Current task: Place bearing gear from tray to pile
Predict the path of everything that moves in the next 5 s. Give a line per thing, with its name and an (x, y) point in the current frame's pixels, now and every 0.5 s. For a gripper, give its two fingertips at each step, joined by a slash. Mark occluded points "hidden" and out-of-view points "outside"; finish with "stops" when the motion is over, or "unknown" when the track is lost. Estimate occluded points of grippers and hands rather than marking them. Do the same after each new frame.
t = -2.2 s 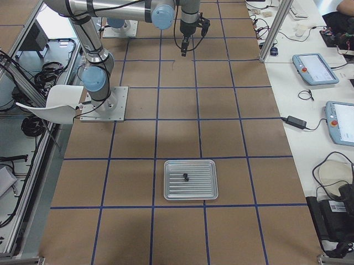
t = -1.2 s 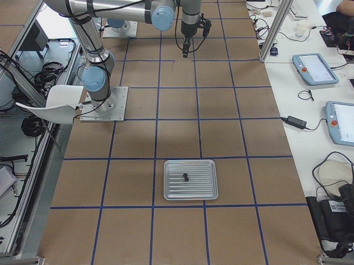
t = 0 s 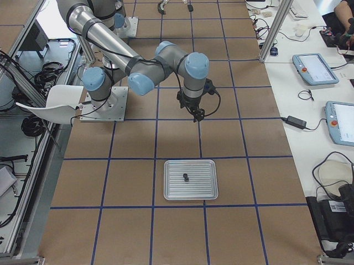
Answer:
small black bearing gear: (185, 176) (185, 176) (185, 176) (185, 176) (185, 176) (185, 176) (183, 176) (181, 176) (182, 171) (197, 128) (200, 88)
robot's right gripper: (183, 107)/(195, 120) (179, 148)/(197, 154) (180, 169)/(197, 167) (179, 172)/(195, 168) (178, 174)/(194, 170) (177, 176)/(192, 173) (178, 177)/(188, 175) (178, 178)/(183, 177) (181, 167)/(186, 168) (195, 128)/(199, 130) (198, 85)/(201, 87)

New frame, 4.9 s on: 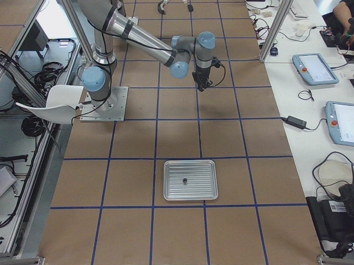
small black bearing gear: (201, 90) (191, 70) (184, 57) (182, 57) stops
robot's left gripper: outside outside outside outside outside outside (186, 2)/(183, 8) (191, 21)/(190, 28) (187, 36)/(186, 43) (184, 44)/(184, 52) (182, 49)/(182, 57)
robot's right gripper: (199, 89)/(202, 92) (189, 62)/(190, 64) (181, 55)/(183, 58) (180, 54)/(181, 57) (185, 51)/(189, 60) (196, 70)/(195, 82) (193, 103)/(190, 116) (182, 135)/(179, 151) (182, 163)/(179, 180) (186, 172)/(183, 190) (185, 175)/(183, 187)

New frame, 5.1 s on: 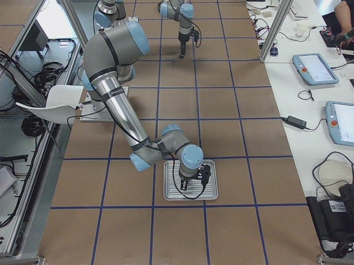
small black bearing gear: (180, 56) (180, 56) (180, 56) (180, 56) (180, 56) (181, 48) (183, 35) (185, 24) hidden hidden hidden
small black bearing gear: hidden hidden hidden (190, 168) (195, 134) (195, 108) (193, 88) (191, 69) (185, 62) (180, 56) (180, 56)
robot's left gripper: (182, 49)/(182, 57) (182, 51)/(182, 59) (182, 52)/(182, 59) (181, 52)/(181, 58) (181, 52)/(181, 58) (182, 53)/(181, 55) (185, 38)/(185, 40) (187, 15)/(186, 17) (185, 4)/(183, 6) (184, 5)/(183, 6) outside/(183, 4)
robot's right gripper: (185, 176)/(183, 187) (185, 177)/(183, 186) (185, 178)/(184, 183) (190, 160)/(190, 165) (197, 127)/(195, 131) (196, 103)/(194, 106) (198, 83)/(196, 86) (191, 62)/(189, 65) (183, 55)/(181, 57) (184, 49)/(180, 56) (195, 50)/(192, 61)

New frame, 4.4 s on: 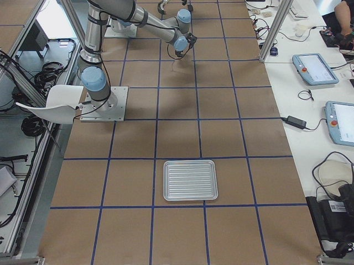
robot's left gripper: (185, 4)/(184, 5) (185, 2)/(182, 5) outside/(188, 5) (192, 13)/(191, 20) (186, 37)/(186, 44) (184, 47)/(183, 55) (182, 51)/(182, 58) (181, 52)/(181, 57) (181, 53)/(181, 55) (189, 36)/(188, 38) (191, 7)/(190, 8)
robot's right gripper: (182, 51)/(178, 57) (194, 48)/(190, 58) (194, 56)/(192, 68) (187, 53)/(184, 65) (184, 51)/(182, 62) (185, 46)/(183, 57) (185, 42)/(184, 53) stops

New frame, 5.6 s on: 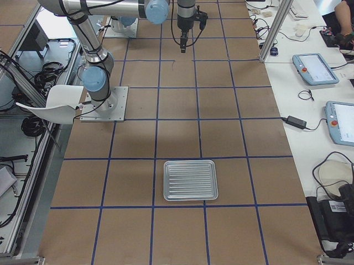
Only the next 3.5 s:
robot's left gripper: (185, 5)/(185, 6) (186, 7)/(186, 8) (185, 9)/(184, 11) (183, 9)/(183, 11) (186, 4)/(184, 7) outside outside outside

